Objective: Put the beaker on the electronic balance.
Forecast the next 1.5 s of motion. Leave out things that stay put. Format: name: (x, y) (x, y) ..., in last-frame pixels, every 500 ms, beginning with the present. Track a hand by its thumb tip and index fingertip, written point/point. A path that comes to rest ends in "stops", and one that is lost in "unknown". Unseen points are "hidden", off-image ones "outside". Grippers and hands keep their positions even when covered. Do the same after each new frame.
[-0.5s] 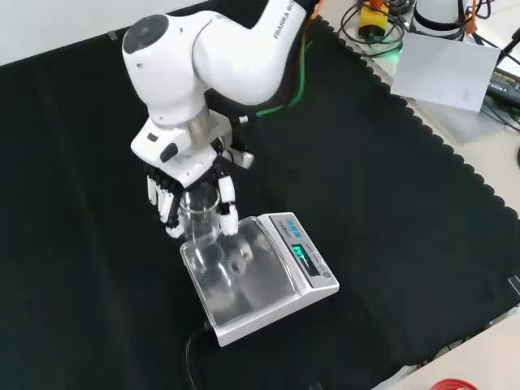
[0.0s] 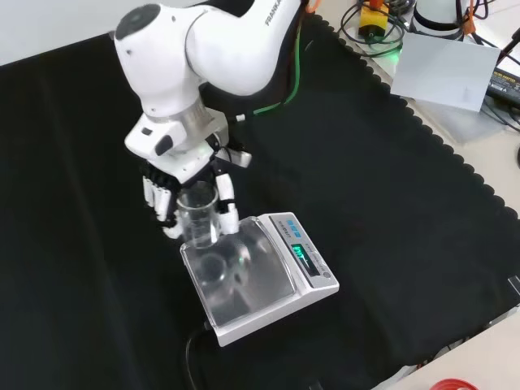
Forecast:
clear beaker: (199, 214) (236, 228) (240, 234) (243, 233)
white robot hand: (230, 231)/(174, 233) (265, 236)/(216, 249) (271, 245)/(220, 259) (275, 241)/(204, 263)

